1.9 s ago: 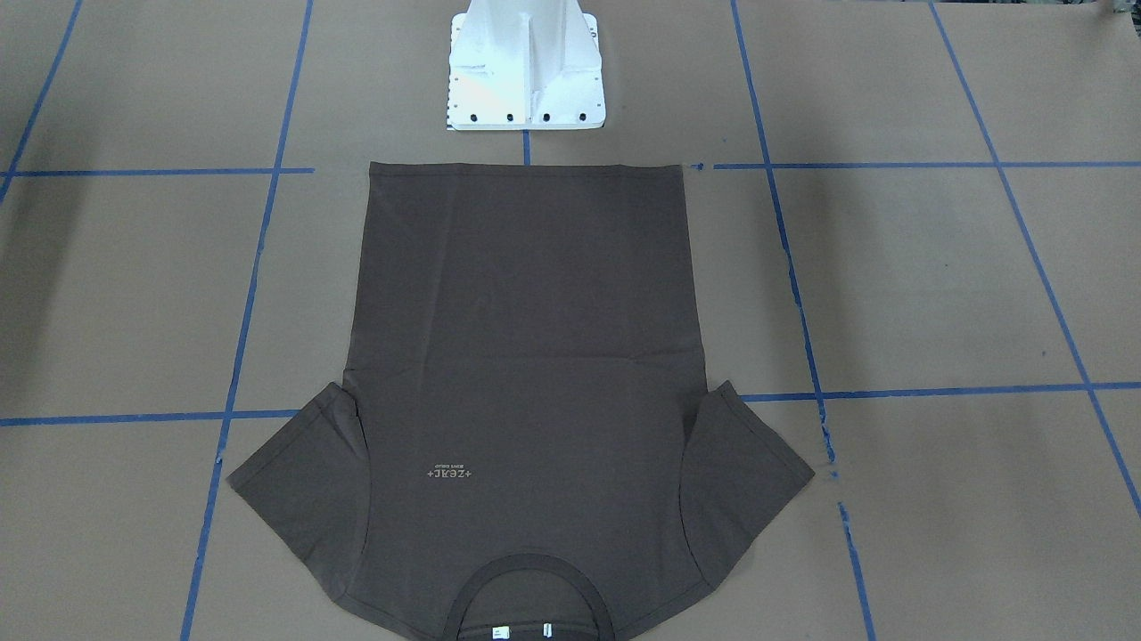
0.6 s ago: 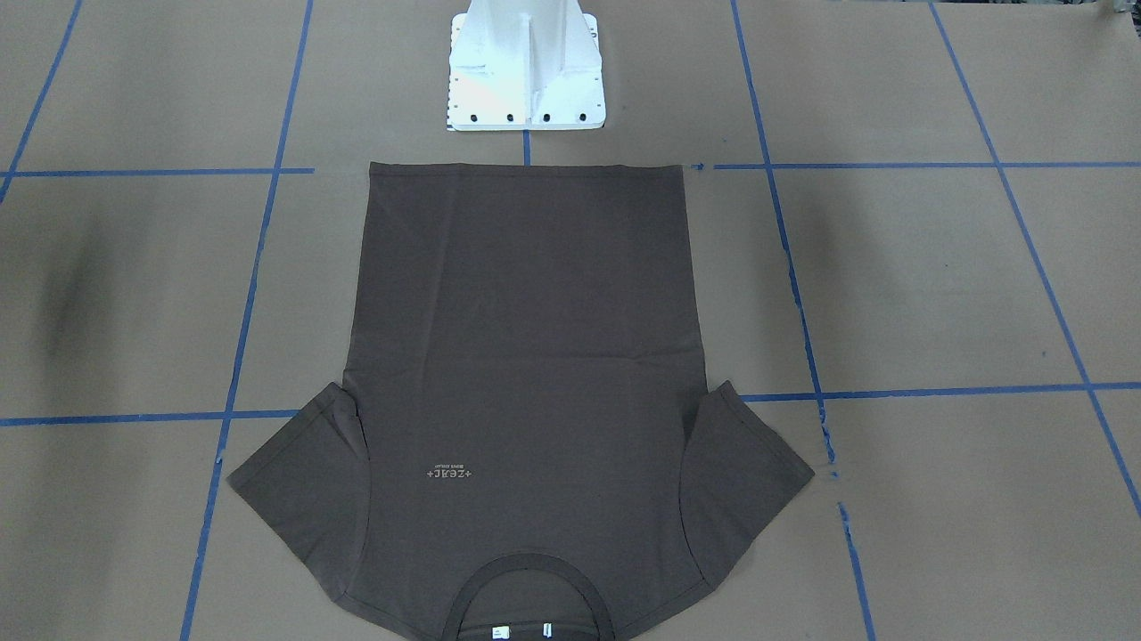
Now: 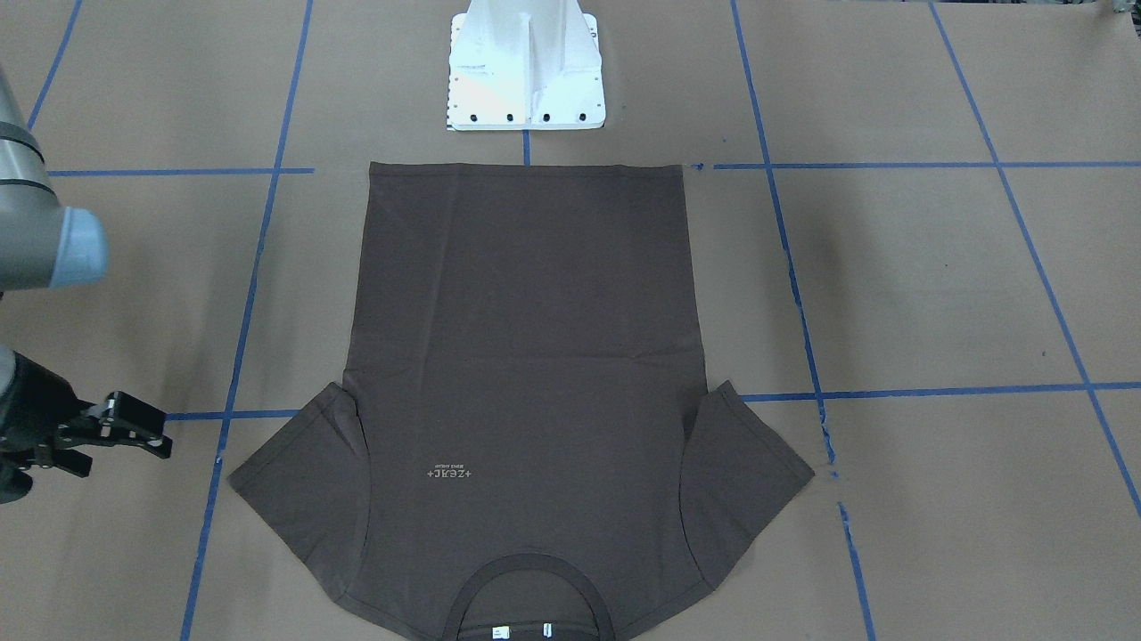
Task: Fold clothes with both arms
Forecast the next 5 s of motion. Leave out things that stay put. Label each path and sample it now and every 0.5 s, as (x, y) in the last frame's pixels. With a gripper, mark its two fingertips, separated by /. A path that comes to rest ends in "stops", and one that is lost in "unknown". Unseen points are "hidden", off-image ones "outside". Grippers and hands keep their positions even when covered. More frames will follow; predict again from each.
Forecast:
robot's right gripper: (155, 449)/(79, 467) (251, 469)/(180, 483) (271, 469)/(202, 481) (278, 480)/(210, 492) (265, 485)/(233, 491) (261, 487)/(251, 489) (281, 495)/(279, 495) (345, 504)/(344, 505) (422, 493)/(421, 494) (456, 486)/(437, 491) (471, 469)/(402, 482)

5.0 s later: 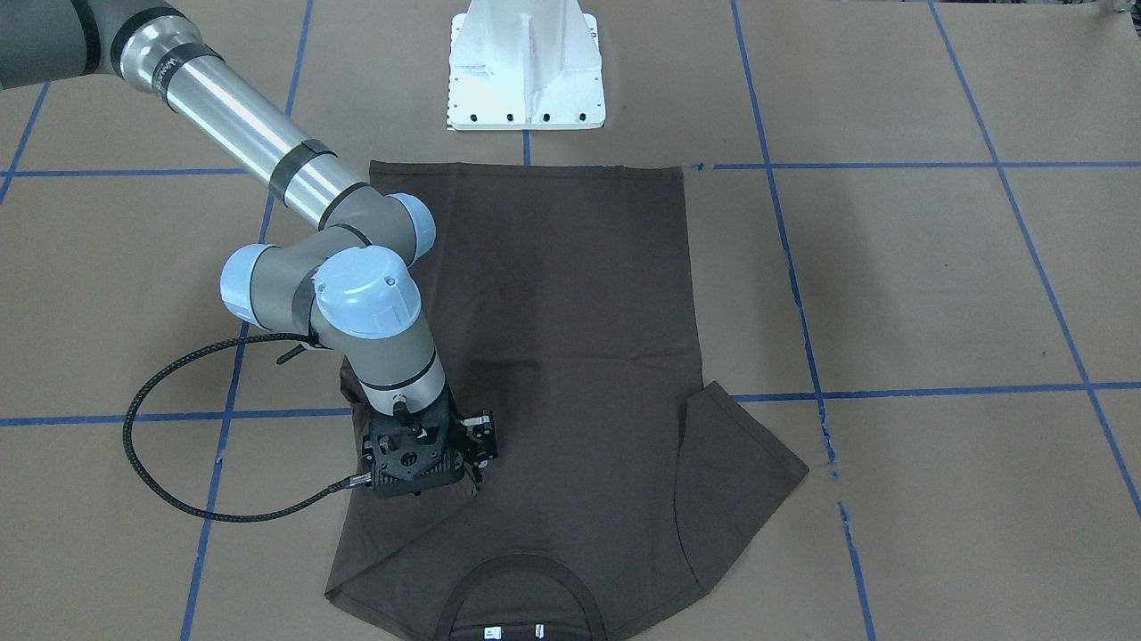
robot's left gripper: outside (985, 442)/(914, 435) (863, 455)/(798, 457) (831, 461)/(770, 466) (826, 469)/(765, 474) (827, 471)/(765, 476) (821, 473)/(765, 477) (808, 476)/(770, 479) (780, 479)/(778, 479) (737, 486)/(736, 487) (661, 475)/(659, 475)
robot's right gripper: (470, 469)/(401, 481) (382, 423)/(305, 424) (332, 390)/(253, 396) stops

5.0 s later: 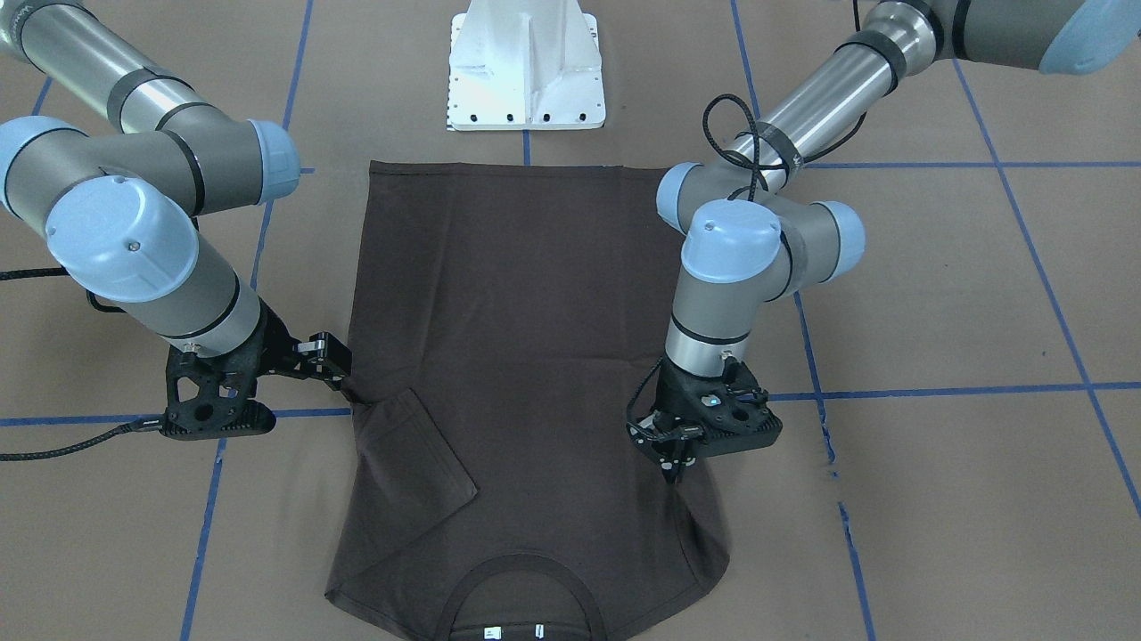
robot's left gripper: (659, 474)/(657, 474) (594, 460)/(593, 460) (604, 450)/(560, 456) (660, 368)/(595, 367) (694, 321)/(628, 320) (697, 321)/(632, 320) (701, 321)/(636, 320) (703, 322)/(638, 321) (703, 322)/(638, 322) (724, 281)/(665, 285) (693, 199)/(645, 211)
robot's right gripper: (336, 384)/(258, 391) (334, 384)/(257, 391) (333, 378)/(257, 384) (352, 311)/(287, 310) (379, 193)/(323, 192) (399, 168)/(346, 166) (397, 171)/(346, 168) (387, 171)/(365, 170) (378, 167)/(377, 167) stops

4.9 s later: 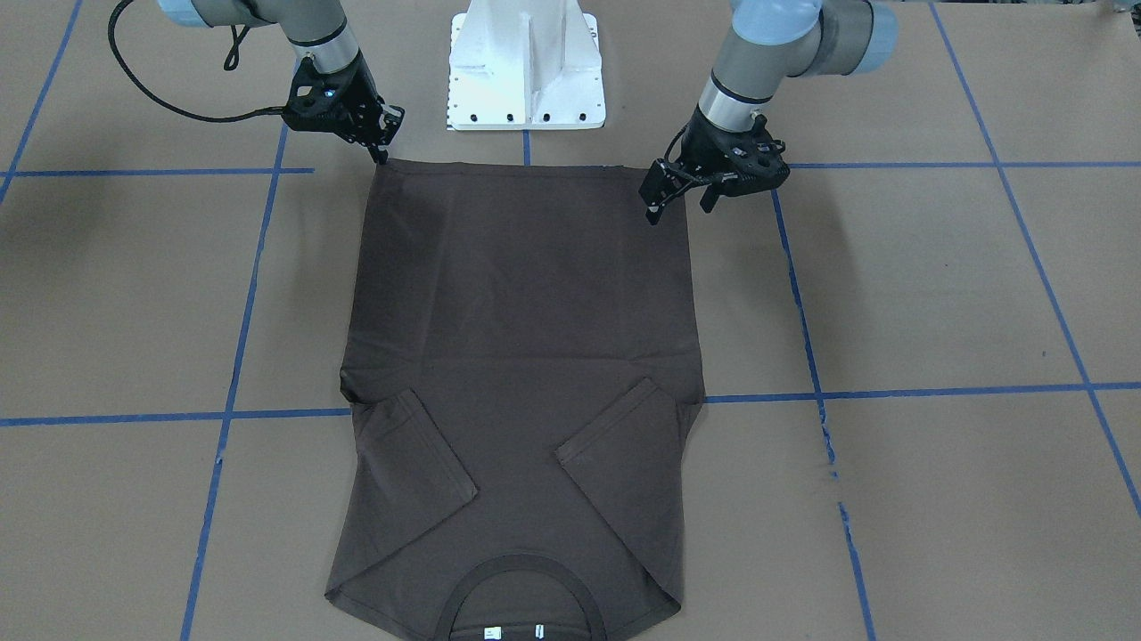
dark brown T-shirt: (519, 404) (519, 404) (519, 404) (520, 403) (523, 398) (521, 372) (514, 329) (510, 297) (511, 292) (512, 323) (512, 361)
robot's left gripper: (702, 214)/(652, 224) (686, 178)/(642, 193) (694, 169)/(650, 186) (692, 169)/(652, 184) (677, 177)/(664, 182) (667, 162)/(665, 162) (657, 134)/(655, 135) (633, 56)/(632, 56) (633, 64)/(632, 64) (665, 157)/(663, 158) (698, 278)/(696, 278)
robot's right gripper: (383, 162)/(382, 162) (383, 163)/(382, 163) (384, 163)/(383, 163) (384, 163)/(383, 163) (384, 161)/(382, 161) (380, 160)/(379, 160) (360, 126)/(359, 126) (347, 68)/(346, 68) (366, 92)/(365, 92) (335, 183)/(333, 183) (325, 293)/(323, 293)

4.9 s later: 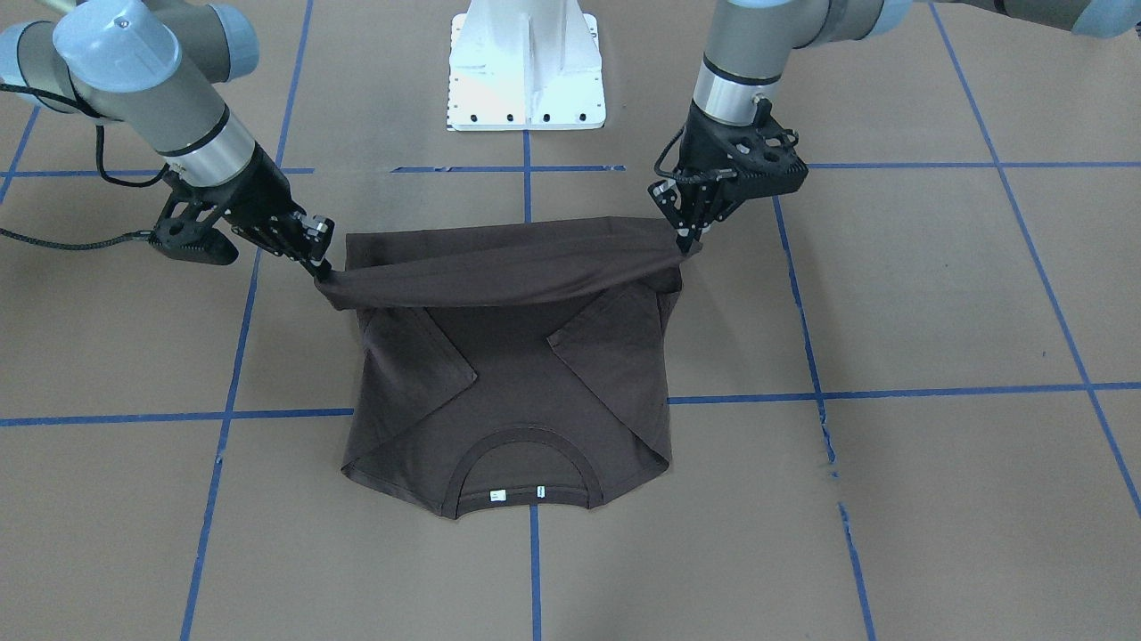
dark brown T-shirt: (512, 360) (512, 367) (512, 374) (512, 381) stops
robot's left gripper: (685, 247)/(683, 248) (717, 357)/(715, 357) (712, 403)/(710, 403) (704, 425)/(702, 426) (701, 439)/(699, 440) (695, 441)/(693, 441) (703, 439)/(678, 443) (737, 419)/(675, 423) (746, 399)/(685, 401) (749, 391)/(687, 391) (747, 389)/(685, 388)
robot's right gripper: (325, 270)/(324, 270) (322, 353)/(321, 353) (324, 418)/(323, 418) (329, 461)/(327, 461) (322, 482)/(321, 481) (324, 485)/(323, 484) (330, 481)/(315, 477) (350, 439)/(293, 432) (365, 331)/(309, 333) (374, 305)/(319, 308) (372, 300)/(331, 302)

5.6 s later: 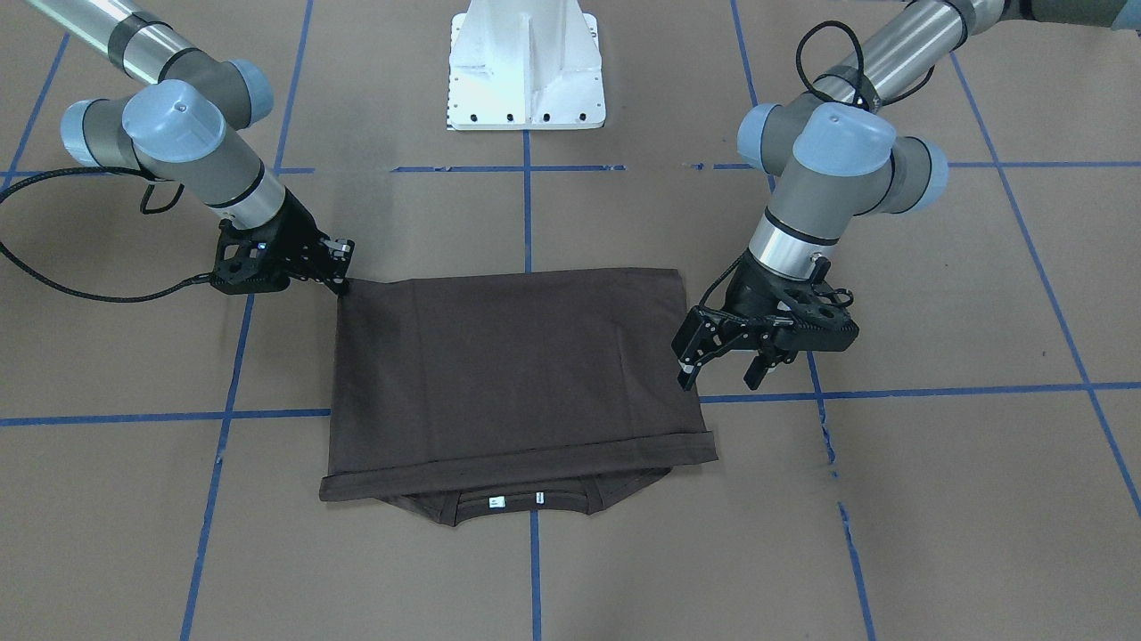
dark brown T-shirt: (510, 388) (481, 363) (447, 319) (413, 272) (401, 256) (401, 256) (401, 256) (402, 257) (423, 267) (460, 292) (506, 328)
robot's left gripper: (746, 388)/(684, 388) (742, 387)/(681, 386) (733, 377)/(671, 373) (715, 344)/(656, 340) (650, 258)/(599, 264) (612, 214)/(563, 228) (598, 223)/(554, 238) (580, 233)/(568, 238) (578, 239)/(577, 240) (628, 309)/(628, 309) (674, 417)/(673, 417)
robot's right gripper: (346, 294)/(346, 294) (312, 206)/(311, 206) (302, 106)/(302, 106) (355, 125)/(315, 138) (355, 196)/(298, 221) (362, 226)/(303, 252) (365, 232)/(305, 259) (360, 235)/(299, 261) stops

